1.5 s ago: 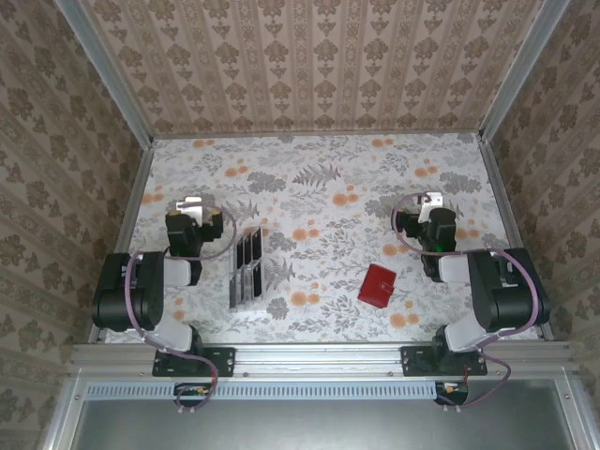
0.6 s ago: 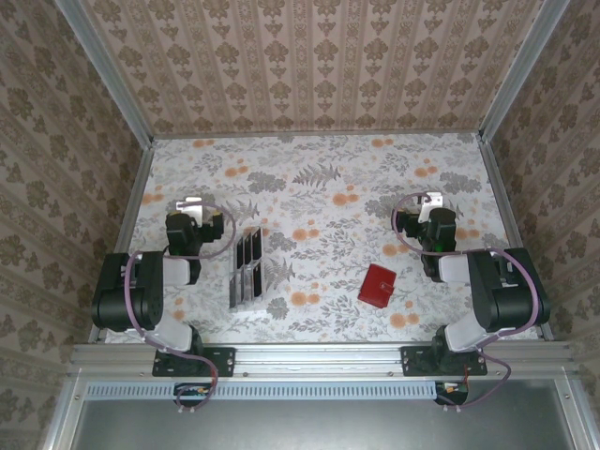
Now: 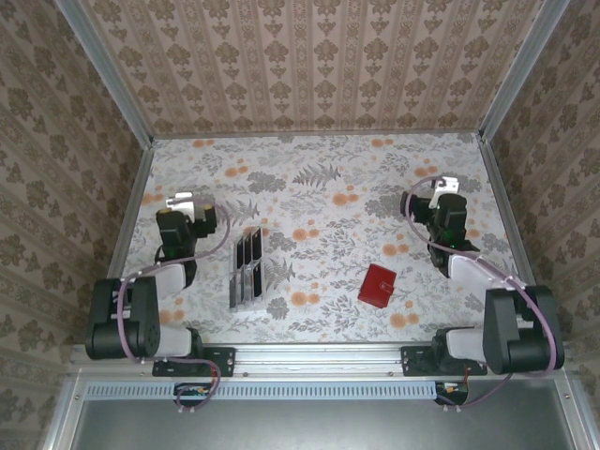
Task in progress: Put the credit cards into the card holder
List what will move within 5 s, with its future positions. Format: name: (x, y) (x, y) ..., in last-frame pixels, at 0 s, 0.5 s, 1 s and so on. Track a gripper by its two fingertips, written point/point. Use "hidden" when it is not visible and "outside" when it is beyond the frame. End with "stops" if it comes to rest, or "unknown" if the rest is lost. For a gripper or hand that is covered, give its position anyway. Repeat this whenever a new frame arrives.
clear rack with black cards: (247, 269) (247, 269) (247, 269) (249, 263) (251, 256) (261, 238) (272, 223) (272, 222) (275, 218) (278, 214) (288, 208)
robot's left gripper: (172, 209)/(205, 207) (171, 213)/(204, 201) (193, 234)/(225, 223) (194, 236)/(226, 226) (196, 238)/(227, 227) (200, 239)/(231, 228) (205, 233)/(236, 223) (213, 214)/(243, 206) (222, 202)/(251, 194) (236, 198)/(264, 191) (252, 200)/(280, 194)
robot's right gripper: (411, 193)/(444, 196) (382, 196)/(414, 201) (277, 300)/(307, 282) (249, 310)/(280, 290) (257, 289)/(289, 274) (280, 255)/(312, 246) (308, 226)/(340, 222) (301, 229)/(334, 224) (298, 244)/(329, 238) (310, 230)/(341, 227) (326, 219)/(357, 219)

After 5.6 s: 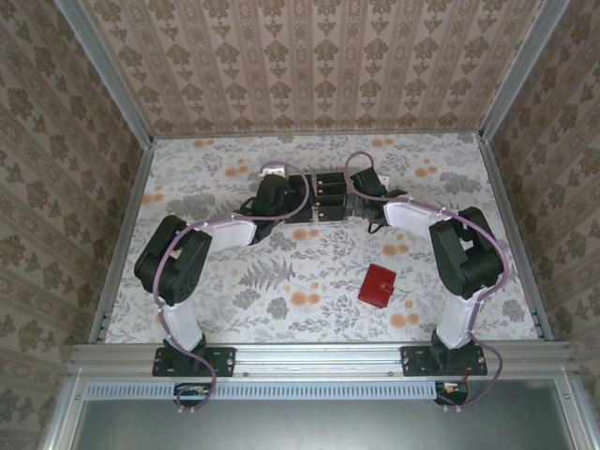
clear rack with black cards: (316, 198) (329, 199) stops
red card holder wallet: (377, 286) (377, 286) (377, 286) (377, 286) (377, 286) (378, 287) (375, 288) (363, 288) (310, 276) (293, 274) (293, 274)
robot's left gripper: (280, 194)/(308, 190) (291, 196)/(319, 193) (259, 182)/(288, 176) (235, 214)/(265, 206) (236, 221)/(265, 213) (237, 222)/(266, 214) (237, 223)/(267, 215) (238, 225)/(267, 217) (250, 244)/(275, 235) (259, 252)/(281, 242) (271, 255)/(289, 246)
robot's right gripper: (353, 206)/(383, 211) (353, 200)/(385, 207) (383, 249)/(404, 256) (382, 276)/(396, 279) (377, 280)/(393, 283) (381, 283)/(390, 284) (384, 286)/(390, 287) (369, 283)/(370, 283) (318, 270)/(318, 270) (300, 268)/(301, 268) (299, 268)/(300, 268)

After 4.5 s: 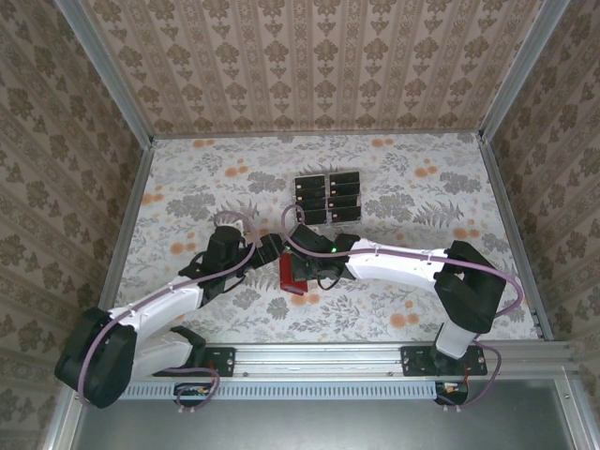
red card holder wallet: (293, 274) (293, 274) (293, 275) (294, 272) (297, 274) (297, 278) (291, 280) (298, 280) (311, 278) (316, 278) (317, 279)
robot's left gripper: (259, 252)/(281, 242) (272, 255)/(289, 247) (286, 251)/(287, 250) (285, 248)/(285, 248) (274, 250)/(291, 245) (265, 253)/(285, 249) (261, 250)/(283, 246) (259, 259)/(282, 255) (258, 265)/(281, 261) stops
robot's right gripper: (300, 268)/(301, 268) (299, 268)/(300, 268) (299, 268)/(300, 268) (319, 266)/(320, 266) (312, 261)/(313, 261) (303, 257)/(304, 257) (303, 256)/(303, 256) (320, 261)/(320, 261) (339, 270)/(347, 270) (327, 260)/(339, 261) (316, 271)/(331, 271)

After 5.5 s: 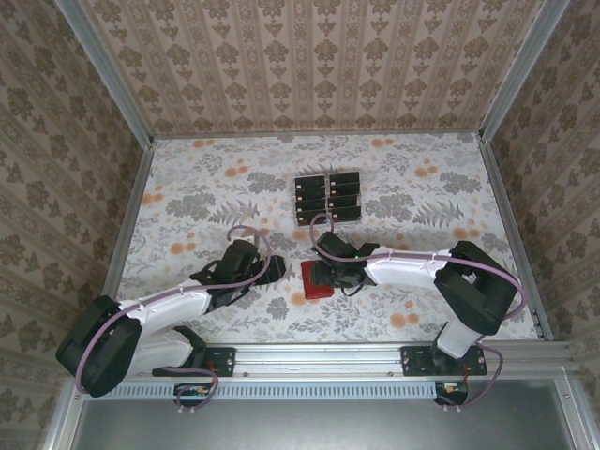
red card holder wallet: (317, 279) (311, 278) (307, 279) (299, 281) (288, 283) (289, 282) (289, 281) (288, 282) (288, 282) (286, 283) (282, 284)
robot's left gripper: (257, 267)/(280, 263) (257, 267)/(280, 263) (250, 262)/(273, 257) (228, 257)/(251, 248) (231, 256)/(253, 247) (238, 261)/(259, 252) (244, 274)/(267, 269) (243, 273)/(266, 270) (243, 272)/(266, 270) (242, 268)/(265, 264) (234, 259)/(257, 254)
robot's right gripper: (316, 277)/(334, 277) (307, 274)/(324, 274) (296, 270)/(312, 271) (271, 277)/(292, 277) (260, 281)/(283, 282) (260, 278)/(283, 277) (275, 270)/(298, 269) (293, 273)/(304, 272) (289, 275)/(304, 274) (277, 274)/(292, 275) (280, 271)/(298, 272)

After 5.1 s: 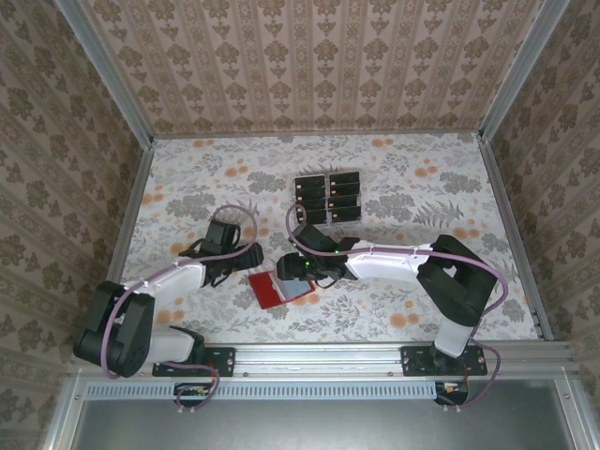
robot's left gripper: (234, 258)/(257, 253) (235, 263)/(258, 259) (243, 284)/(265, 278) (252, 276)/(262, 274) (256, 257)/(265, 255) (242, 255)/(263, 252) (242, 277)/(264, 275) (242, 282)/(259, 281) (242, 282)/(259, 281) (241, 279)/(261, 278) (239, 275)/(261, 274)
robot's right gripper: (282, 271)/(300, 271) (291, 267)/(309, 264) (302, 259)/(319, 257) (318, 265)/(319, 265) (330, 269)/(330, 269) (316, 260)/(333, 261) (296, 267)/(312, 267) (292, 271)/(308, 270) (287, 273)/(303, 273) (278, 273)/(293, 274) (275, 271)/(290, 273)

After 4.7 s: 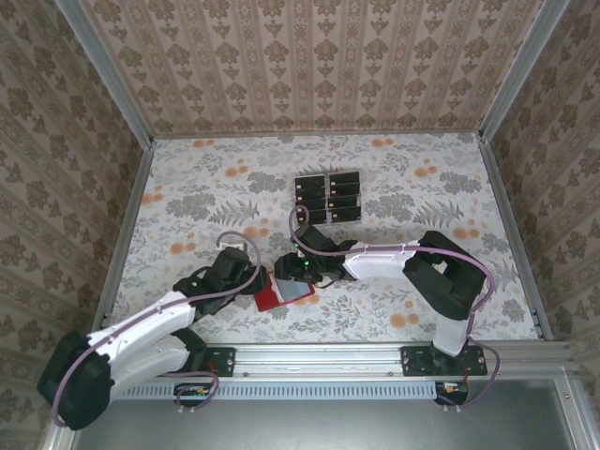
red card holder wallet: (282, 286) (282, 286) (282, 286) (283, 285) (287, 284) (290, 274) stops
robot's left gripper: (239, 274)/(261, 273) (243, 278)/(265, 278) (241, 288)/(261, 287) (243, 285)/(261, 283) (258, 269)/(266, 268) (267, 253)/(268, 253) (254, 247)/(274, 246) (250, 264)/(266, 264) (252, 271)/(264, 271) (251, 269)/(266, 269) (251, 265)/(271, 267)
robot's right gripper: (277, 273)/(292, 275) (273, 272)/(288, 275) (273, 273)/(288, 276) (273, 273)/(288, 276) (277, 272)/(292, 274) (286, 262)/(302, 264) (295, 260)/(313, 260) (292, 256)/(310, 255) (291, 261)/(309, 260) (282, 262)/(300, 262) (279, 261)/(296, 262)

